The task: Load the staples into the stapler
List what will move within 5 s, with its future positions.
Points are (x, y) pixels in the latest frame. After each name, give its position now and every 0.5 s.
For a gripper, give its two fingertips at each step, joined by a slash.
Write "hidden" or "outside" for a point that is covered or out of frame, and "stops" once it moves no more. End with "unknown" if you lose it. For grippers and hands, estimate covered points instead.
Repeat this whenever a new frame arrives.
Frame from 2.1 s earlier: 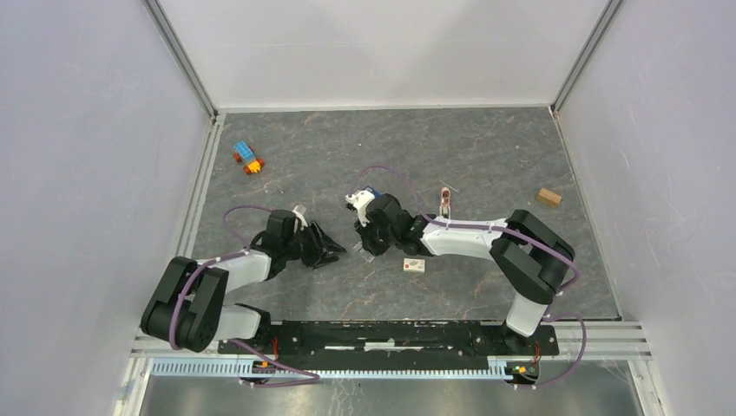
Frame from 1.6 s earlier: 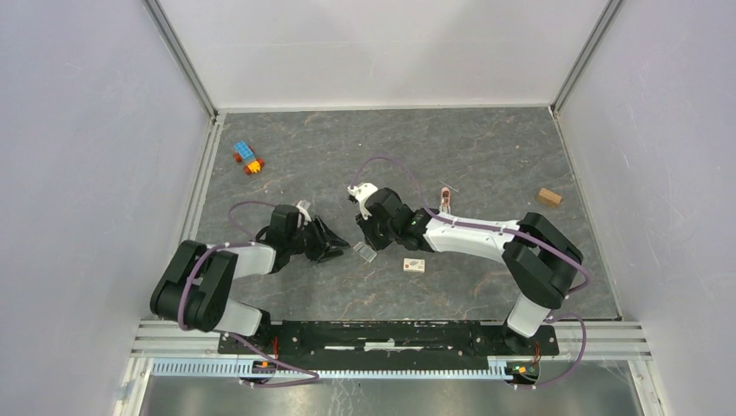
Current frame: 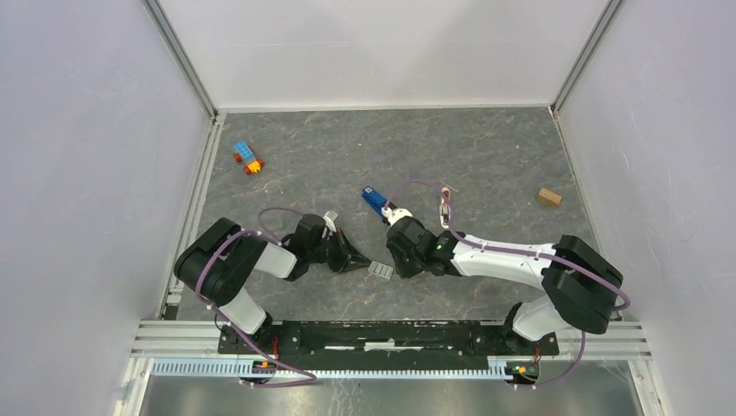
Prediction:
robot's right gripper: (398, 270)/(401, 268) (397, 275)/(399, 274) (397, 269)/(400, 268) (402, 254)/(407, 251) (388, 263)/(394, 260) (378, 265)/(390, 261) stops

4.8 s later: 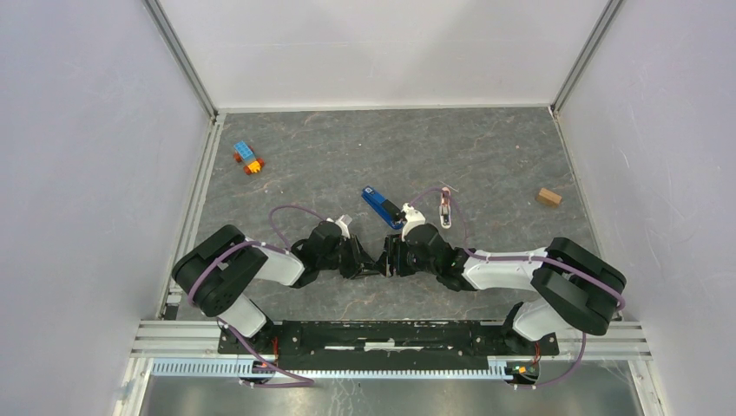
robot's left gripper: (380, 270)/(382, 268) (380, 270)/(382, 268) (380, 269)/(382, 268) (380, 269)/(382, 268) (380, 269)/(382, 268) (380, 269)/(382, 268) (380, 269)/(382, 268) (376, 258)/(380, 256) (370, 269)/(381, 272) (378, 276)/(390, 282) (387, 277)/(395, 282)
robot's right gripper: (374, 267)/(388, 264) (372, 266)/(386, 263) (369, 260)/(380, 258) (376, 267)/(389, 264) (376, 266)/(389, 263) (374, 266)/(387, 264) (367, 262)/(378, 260) (382, 260)/(392, 256) (412, 238)/(425, 234) (422, 235)/(436, 232) (424, 234)/(438, 231)

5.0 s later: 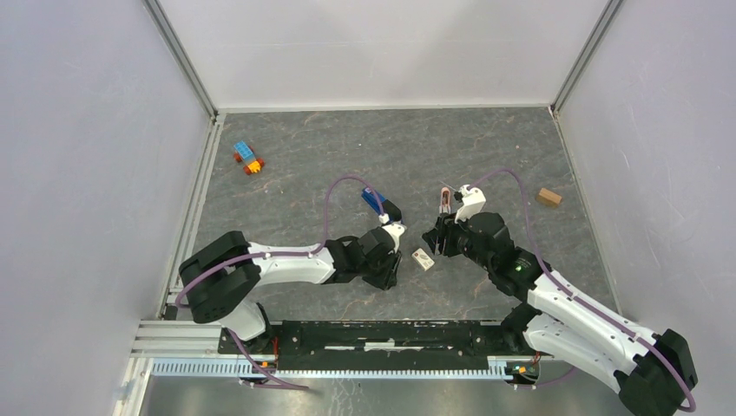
robot's left gripper: (387, 278)/(395, 282) (388, 276)/(394, 279) (386, 276)/(391, 279) (385, 277)/(388, 278) (386, 275)/(388, 276) (371, 259)/(380, 261) (302, 219)/(336, 219) (274, 217)/(309, 218) (268, 218)/(304, 220) stops
robot's right gripper: (424, 234)/(438, 231) (424, 236)/(438, 232) (425, 235)/(438, 232) (426, 242)/(439, 239) (420, 247)/(432, 243) (416, 256)/(426, 251) (396, 270)/(405, 264) (376, 276)/(384, 269) (383, 283)/(389, 277) (383, 286)/(389, 281) (382, 285)/(385, 283)

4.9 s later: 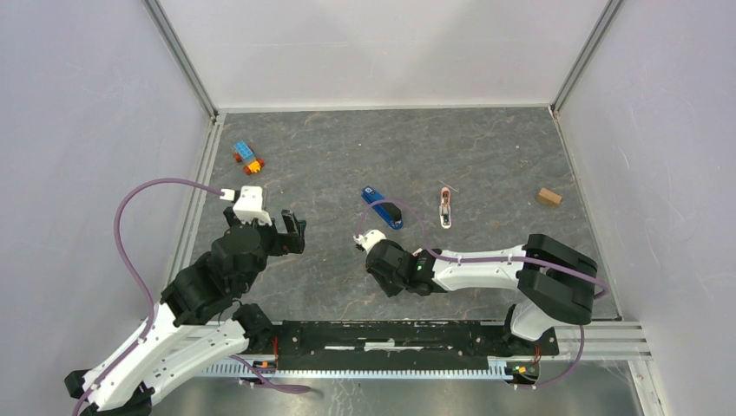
robot's right gripper: (382, 285)/(385, 283) (386, 284)/(388, 282) (418, 237)/(421, 236) (443, 215)/(446, 215) stops

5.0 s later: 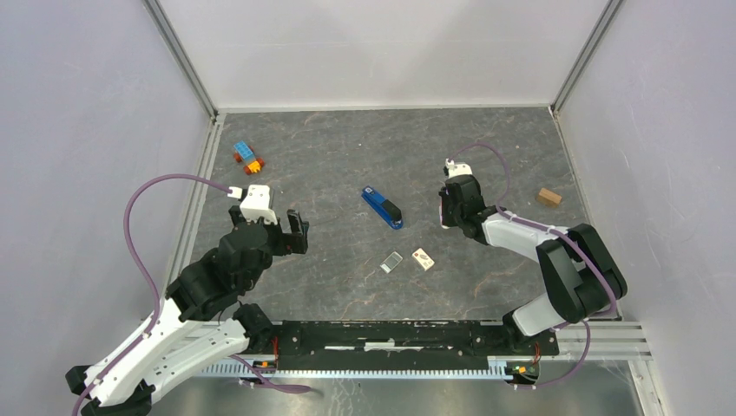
small pink stapler: (445, 207) (445, 207) (445, 207) (445, 208) (445, 209) (445, 209) (445, 209) (443, 212) (437, 219) stops
robot's left gripper: (271, 219)/(307, 222) (271, 219)/(307, 222) (271, 219)/(306, 222) (271, 219)/(307, 222) (272, 219)/(307, 222) (273, 220)/(309, 222) (305, 219)/(331, 218) (337, 207)/(349, 204) (378, 189)/(383, 188) (410, 194)/(413, 193) (424, 205)/(426, 204)
robot's right gripper: (446, 213)/(449, 213) (445, 215)/(450, 214) (444, 206)/(452, 205) (445, 207)/(454, 206) (447, 209)/(456, 209) (448, 209)/(458, 208) (445, 214)/(456, 212) (446, 219)/(450, 218) (437, 231)/(440, 230) stops

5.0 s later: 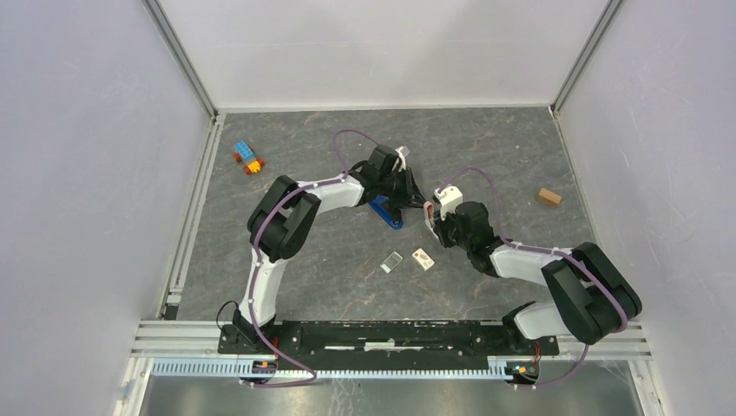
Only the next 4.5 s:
robot's left gripper: (425, 205)/(427, 205) (431, 210)/(433, 209) (431, 213)/(434, 212) (427, 214)/(431, 213) (427, 214)/(430, 213) (427, 214)/(431, 214) (430, 193)/(436, 192) (356, 148)/(384, 149) (297, 219)/(326, 224) (294, 229)/(322, 232)
robot's right gripper: (434, 228)/(437, 227) (432, 226)/(436, 224) (433, 227)/(444, 222) (438, 220)/(446, 217) (436, 224)/(440, 223) (438, 226)/(441, 225) (435, 215)/(445, 212) (448, 198)/(480, 189) (465, 217)/(498, 214) (466, 220)/(498, 218)

